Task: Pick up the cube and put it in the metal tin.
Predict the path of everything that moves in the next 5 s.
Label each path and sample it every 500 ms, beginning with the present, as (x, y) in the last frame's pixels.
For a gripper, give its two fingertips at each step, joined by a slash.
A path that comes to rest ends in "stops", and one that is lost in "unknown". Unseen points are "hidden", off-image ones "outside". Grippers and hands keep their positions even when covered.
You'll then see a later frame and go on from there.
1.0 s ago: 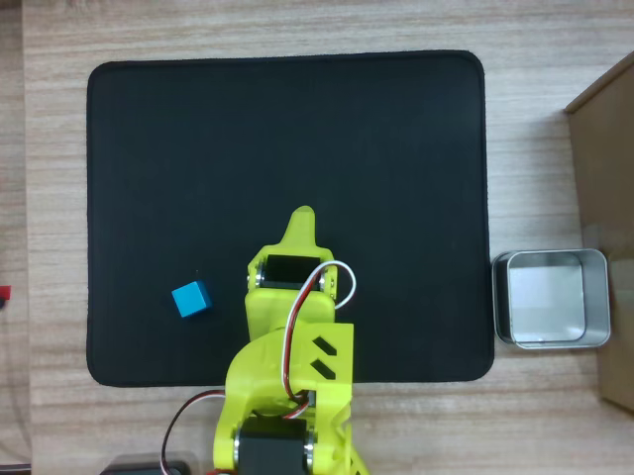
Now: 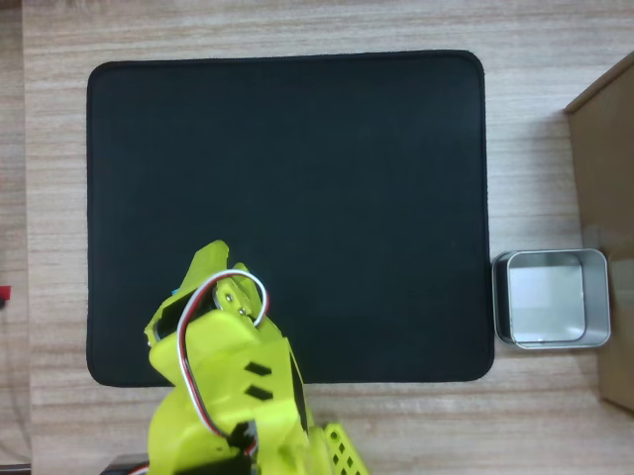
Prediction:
blue cube: (191, 299) hidden hidden hidden hidden hidden hidden hidden (426, 229) (468, 249) (510, 270)
gripper: (236, 258)/(229, 249) (239, 281)/(211, 275) (214, 283)/(185, 283) (201, 289)/(174, 294) (208, 293)/(182, 297) (205, 290)/(186, 291) (218, 252)/(202, 248) (305, 208)/(291, 197) (434, 238)/(435, 222) (559, 286)/(575, 275) (583, 295)/(603, 283)

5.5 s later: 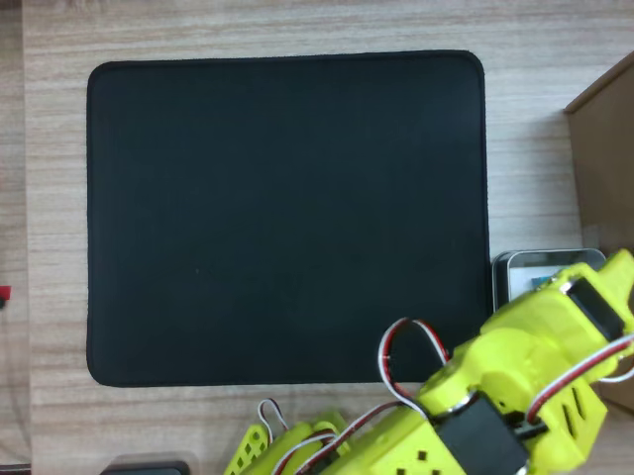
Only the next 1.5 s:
gripper: (591, 276)/(621, 260) (506, 163)/(506, 162) (327, 152)/(327, 152) (310, 194)/(310, 194)

